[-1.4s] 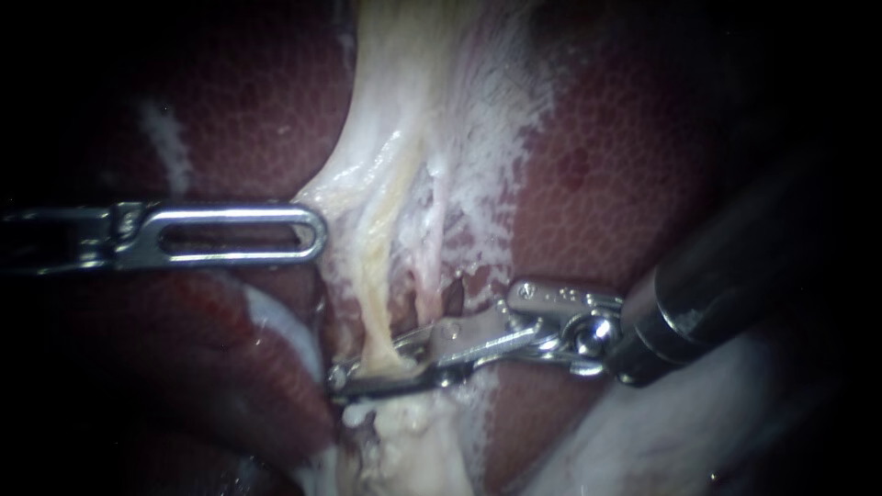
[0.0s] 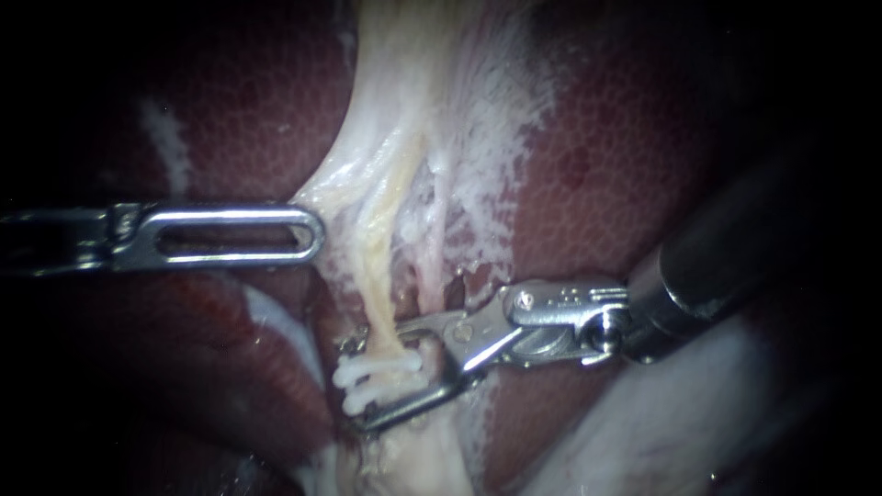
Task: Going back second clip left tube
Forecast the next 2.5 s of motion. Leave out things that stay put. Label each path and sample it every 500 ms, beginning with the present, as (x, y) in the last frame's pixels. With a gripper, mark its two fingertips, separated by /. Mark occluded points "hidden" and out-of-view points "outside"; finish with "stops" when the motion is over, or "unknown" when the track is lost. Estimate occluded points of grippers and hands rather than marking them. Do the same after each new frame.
white surgical clip: (376, 366) (377, 367) (378, 367) (379, 368) (393, 366) (401, 365)
white surgical clip: (379, 393) (380, 392) (381, 392) (382, 391) (393, 389) (399, 389)
pale gallbladder with yellowish duct: (387, 157) (387, 157) (387, 157) (387, 157) (401, 157) (411, 157)
left gripper: (324, 234)/(316, 238) (324, 234)/(316, 238) (325, 234)/(317, 238) (325, 234)/(317, 238) (360, 241)/(351, 245) (387, 249)/(377, 253)
right gripper: (342, 346)/(360, 426) (407, 306)/(424, 390) (471, 267)/(488, 354) (536, 227)/(553, 318) stops

